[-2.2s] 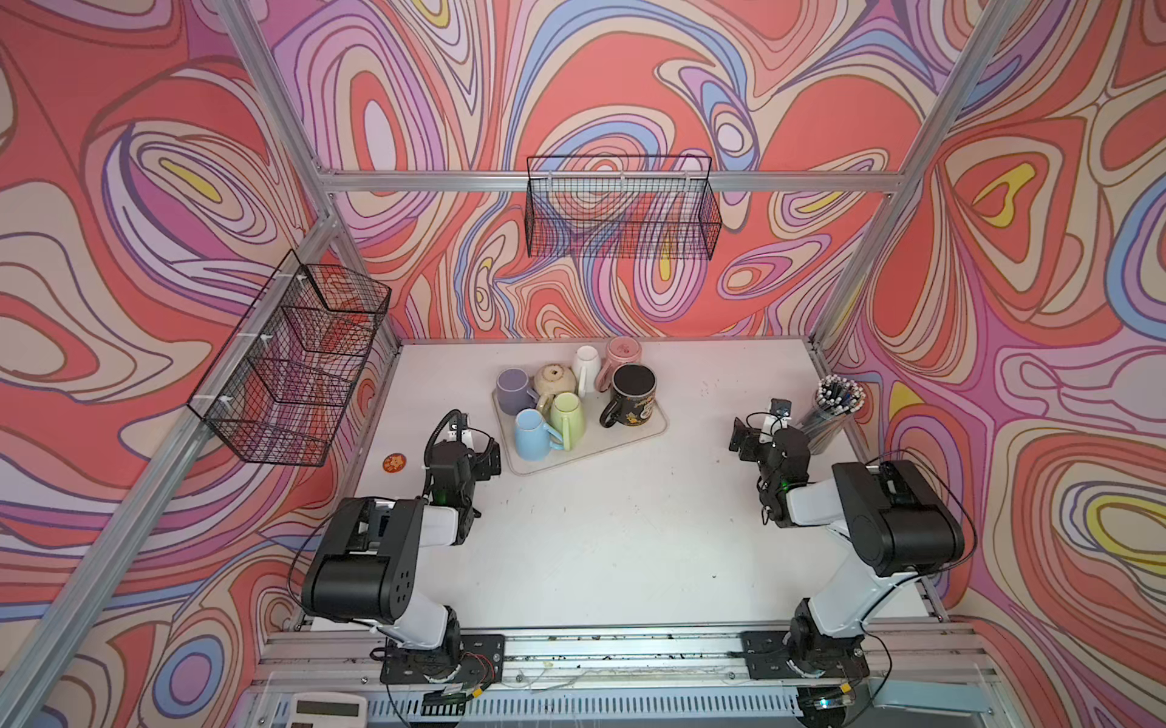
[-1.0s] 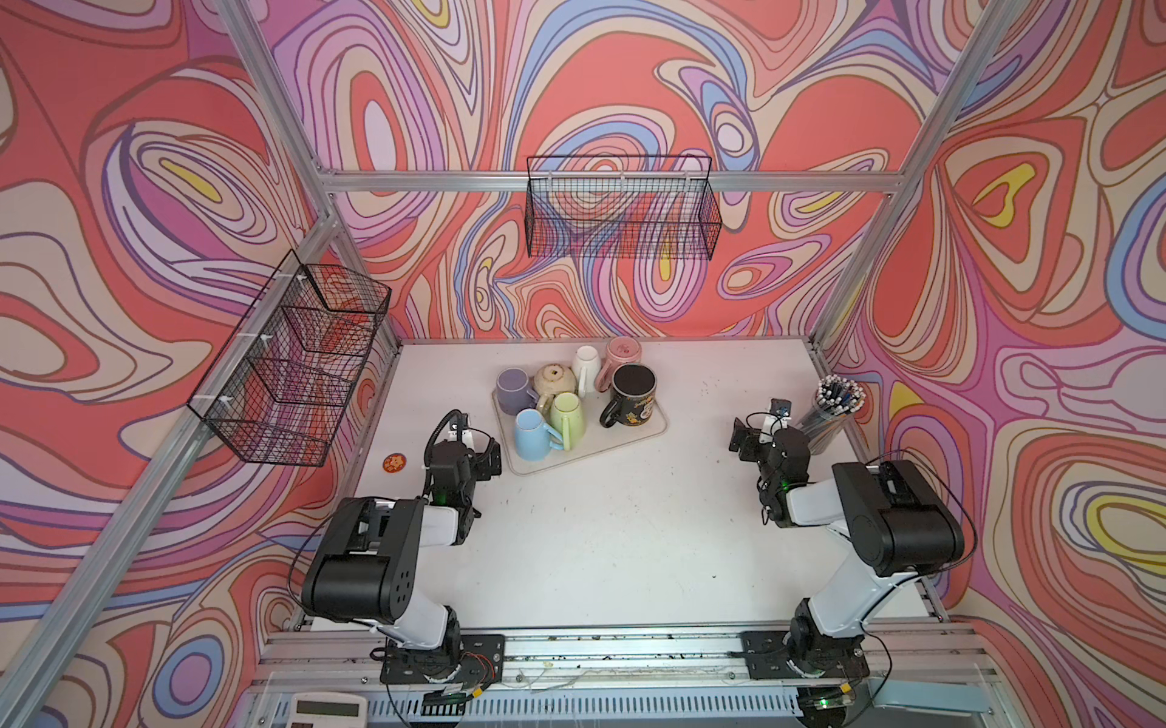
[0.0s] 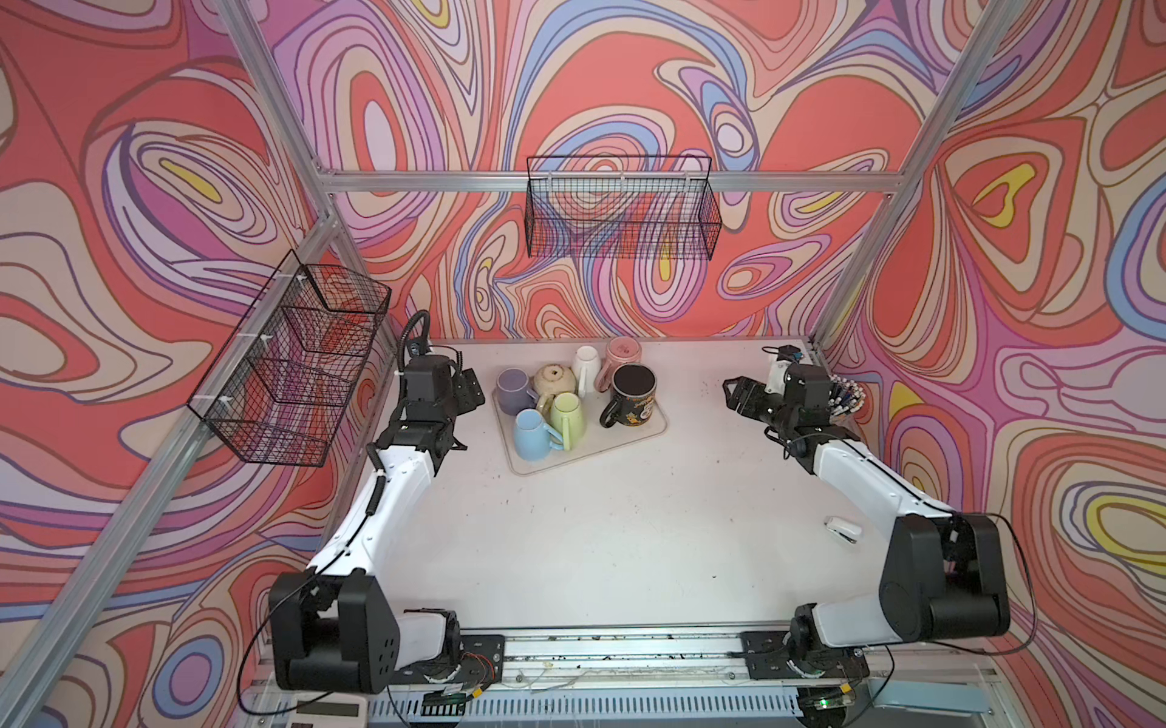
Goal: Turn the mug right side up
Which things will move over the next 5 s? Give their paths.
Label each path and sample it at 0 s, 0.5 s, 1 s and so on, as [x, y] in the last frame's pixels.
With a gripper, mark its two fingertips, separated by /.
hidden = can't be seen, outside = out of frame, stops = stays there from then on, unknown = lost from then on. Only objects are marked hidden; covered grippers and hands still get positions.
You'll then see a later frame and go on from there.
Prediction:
beige tray: [578, 413] [578, 413] [578, 413] [578, 413] [578, 413] [578, 413] [581, 424] [591, 439] [599, 443] stops
light blue mug: [534, 433] [534, 433] [534, 433] [534, 433] [534, 433] [534, 433] [537, 445] [548, 464] [558, 470] stops
purple mug: [516, 391] [516, 391] [516, 391] [516, 391] [516, 391] [516, 391] [518, 400] [525, 416] [531, 423] stops
light green mug: [567, 419] [567, 419] [567, 419] [567, 419] [567, 419] [567, 419] [570, 429] [581, 444] [589, 449] stops
round tan mug: [554, 384] [554, 384] [554, 384] [554, 384] [554, 384] [554, 384] [557, 393] [564, 407] [569, 411] stops
white mug: [587, 369] [587, 369] [587, 369] [587, 369] [587, 369] [587, 369] [590, 379] [597, 391] stops
pink mug: [619, 362] [619, 362] [619, 362] [619, 362] [619, 362] [619, 362] [624, 370] [632, 382] stops
black patterned mug: [630, 395] [630, 395] [630, 395] [630, 395] [630, 395] [630, 395] [635, 405] [646, 419] stops
robot's left gripper: [427, 391]/[469, 376] [475, 411]/[492, 403] [490, 419]/[502, 413] [494, 420]/[500, 416] [498, 418]/[500, 417] [499, 418]/[500, 417] [500, 426]/[501, 425] [512, 449]/[513, 449] [515, 455]/[517, 454] stops
robot's right gripper: [725, 383]/[754, 393] [676, 411]/[693, 421] [667, 409]/[681, 419] [656, 406]/[666, 413] [656, 412]/[661, 416] [661, 413]/[661, 413] [668, 432]/[668, 432] [675, 492]/[675, 492] [689, 478]/[698, 483] [687, 433]/[700, 440] [685, 433]/[691, 436]

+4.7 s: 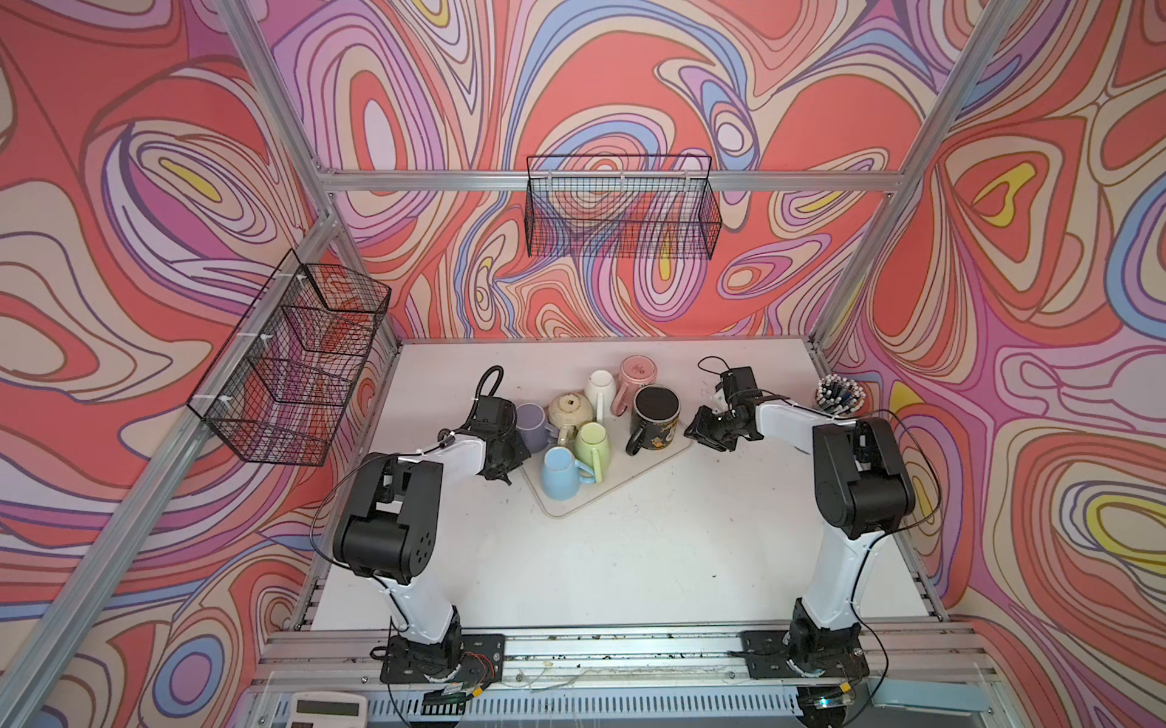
beige tray: [601, 446] [603, 446] [603, 451] [603, 459] [606, 467] [614, 475] stops
light blue mug: [563, 473] [564, 475] [562, 478] [557, 483] [555, 489] [557, 497] stops
purple mug: [532, 428] [533, 429] [535, 431] [536, 432] [541, 435] [550, 440] stops
light green mug: [592, 450] [593, 451] [593, 456] [591, 465] [592, 474] [597, 487] [600, 492] [601, 493] [601, 493] hidden hidden
round tan mug: [570, 413] [570, 414] [572, 418] [576, 424] [582, 432] [592, 442] stops
white mug: [601, 395] [601, 395] [605, 399] [611, 407] [619, 417] [632, 433] stops
pink mug: [634, 382] [634, 382] [638, 389] [646, 399] [656, 414] [672, 433] [678, 440] stops
black patterned mug: [654, 419] [654, 419] [656, 427] [659, 440] [665, 457] [673, 479] [676, 488] stops
robot's left gripper: [518, 459]/[519, 459] [519, 461]/[520, 460] [518, 461]/[520, 460] [518, 462]/[519, 461] [519, 462]/[521, 461] [530, 460]/[531, 459] [527, 445]/[539, 441] [500, 421]/[524, 414] [461, 427]/[510, 416] [439, 454]/[489, 442] [420, 484]/[471, 471]
robot's right gripper: [685, 435]/[697, 441] [686, 435]/[688, 436] [690, 449]/[691, 449] [693, 464]/[693, 464] [696, 499]/[696, 499] [703, 527]/[703, 528] [697, 513]/[709, 515] [705, 488]/[723, 489] [655, 468]/[673, 460] [594, 504]/[608, 489] [570, 513]/[583, 498]

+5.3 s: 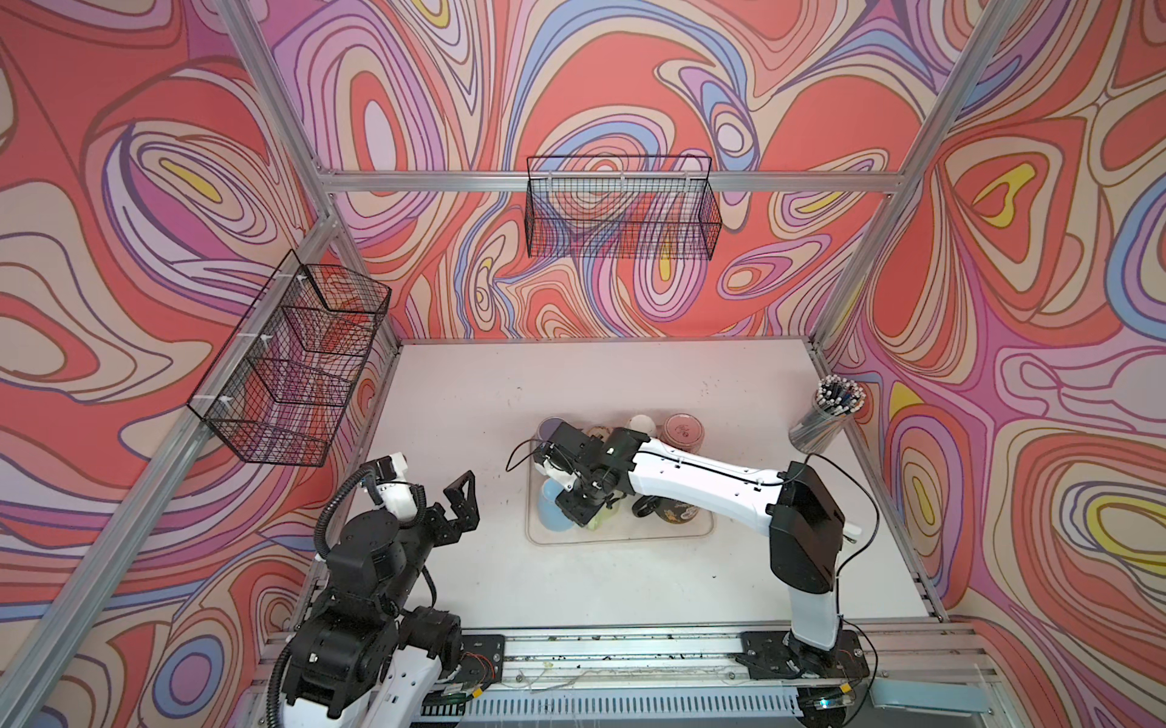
light blue mug: [559, 502] [557, 502] [556, 500] [556, 499] [557, 498] [561, 495] [561, 494] [564, 477] [587, 417] [605, 388] [601, 379]
robot's left gripper: [420, 486]/[471, 473] [420, 486]/[472, 474] [421, 486]/[472, 474] [421, 486]/[472, 474] [421, 486]/[472, 474] [421, 486]/[472, 474] [420, 487]/[471, 474] [437, 484]/[485, 475] [490, 463]/[518, 460] [545, 442]/[560, 442] [587, 413]/[598, 420]
robot's right gripper: [568, 515]/[581, 500] [570, 516]/[578, 506] [573, 509]/[575, 506] [571, 508]/[574, 505] [572, 508]/[575, 505] [574, 508]/[579, 503] [577, 507]/[580, 505] [577, 496]/[581, 494] [600, 442]/[603, 441] [614, 415]/[616, 414] [609, 407]/[611, 407]

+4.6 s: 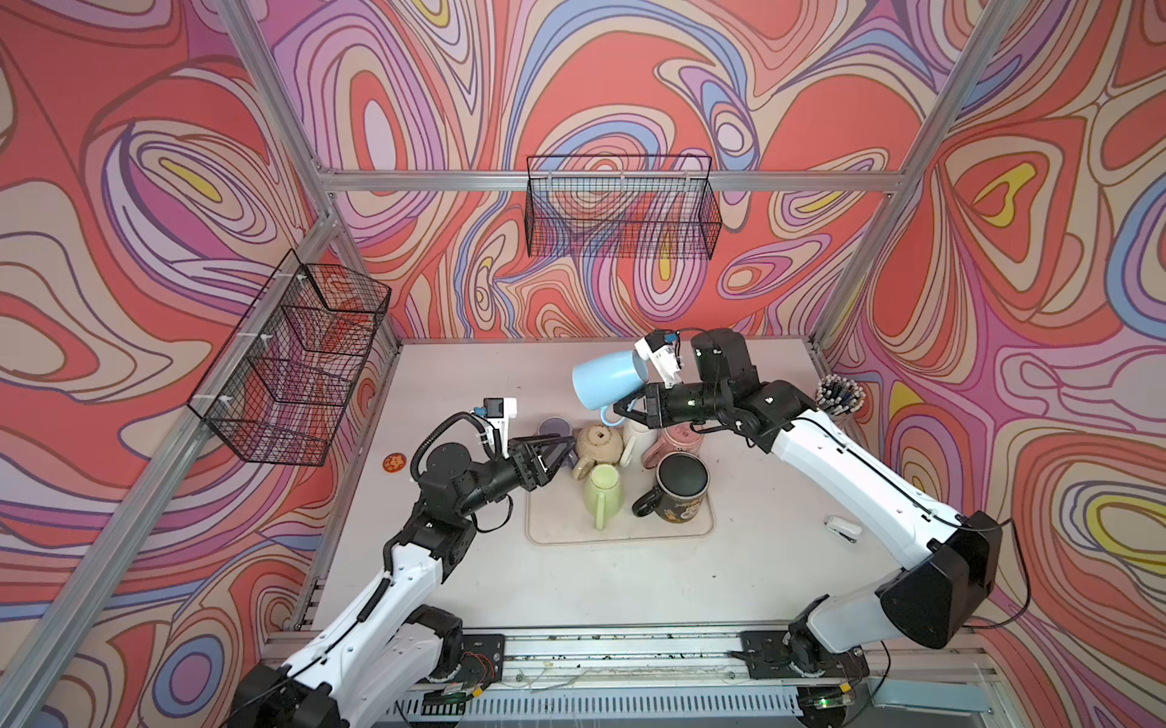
light blue mug: [607, 382] [599, 378] [598, 377] [599, 376] [599, 375] [596, 386] [580, 396] [551, 383] [518, 357] hidden hidden
robot's left gripper: [559, 438]/[573, 441] [590, 410]/[599, 416] [593, 407]/[598, 411] [599, 409]/[604, 412] [604, 407]/[605, 407] [599, 415]/[601, 416] [584, 435]/[586, 435] [549, 406]/[554, 405] [519, 382]/[525, 381] [504, 369]/[510, 369] [481, 371]/[487, 371]
robot's right gripper: [615, 409]/[617, 408] [607, 406]/[609, 406] [604, 406]/[605, 405] [603, 408]/[604, 408] [604, 404]/[605, 403] [600, 414]/[604, 411] [600, 433]/[607, 431] [602, 436]/[608, 433] [614, 437]/[621, 434] [630, 447]/[642, 445] [630, 446]/[643, 442]

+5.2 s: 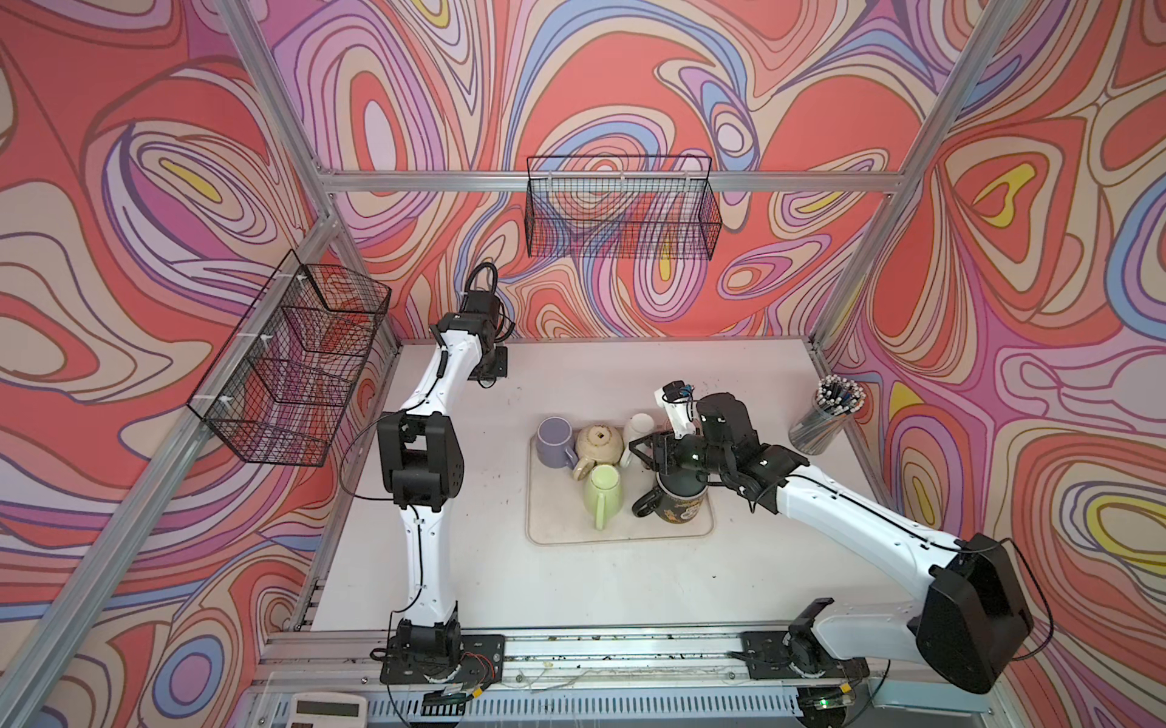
robot's left gripper: [483, 374]/[489, 374] [481, 379]/[487, 379] [482, 384]/[487, 384] [477, 383]/[490, 383] [470, 359]/[494, 356] [467, 402]/[511, 389] [470, 445]/[511, 434] [471, 469]/[515, 464] stops
robot's right gripper: [629, 446]/[643, 443] [628, 448]/[642, 444] [628, 448]/[642, 445] [628, 452]/[642, 448] [616, 460]/[632, 454] [590, 457]/[607, 447] [570, 464]/[587, 453] [560, 457]/[575, 447] [561, 463]/[574, 454] stops

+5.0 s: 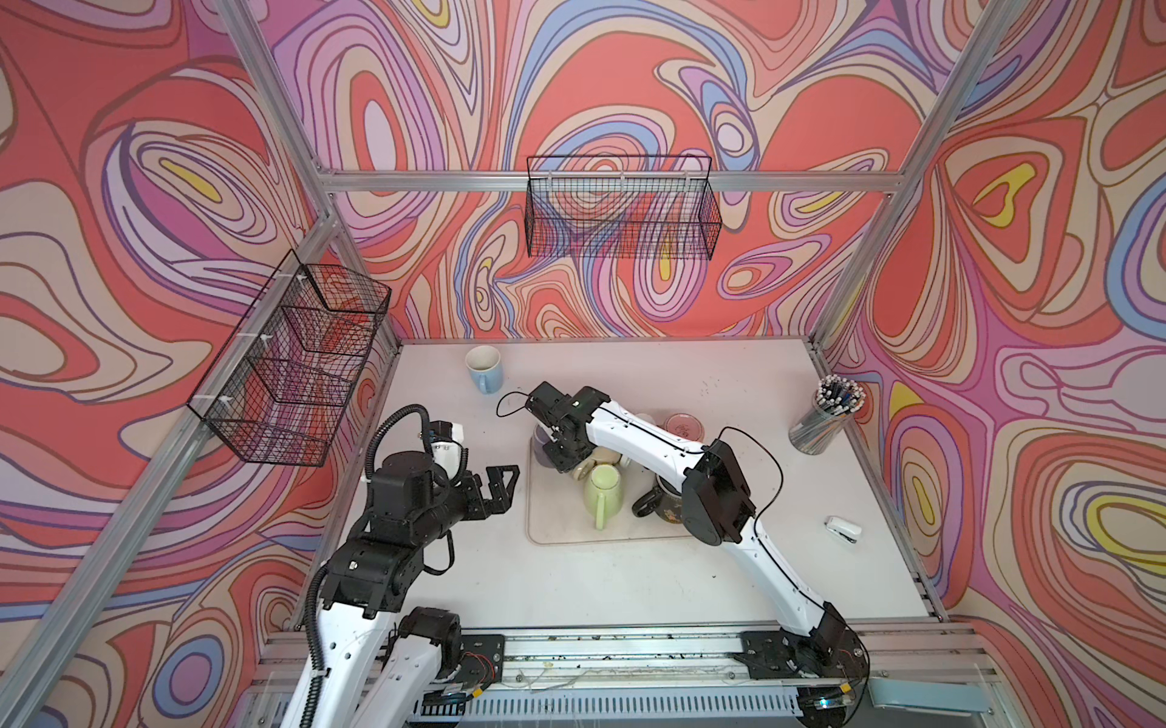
purple mug: [554, 442] [550, 439] [547, 422] [577, 403] [611, 384] stops
robot's left gripper: [473, 474]/[517, 470] [466, 473]/[512, 467] [479, 466]/[520, 464] [518, 445]/[539, 444] [565, 432]/[580, 437] [604, 428]/[613, 434] [605, 419]/[612, 427] stops
robot's right gripper: [567, 460]/[571, 458] [564, 457]/[568, 454] [566, 444]/[570, 441] [587, 428]/[591, 426] [615, 417]/[617, 416] [617, 415]/[619, 414] [618, 414]/[619, 413] [617, 419]/[618, 418] stops

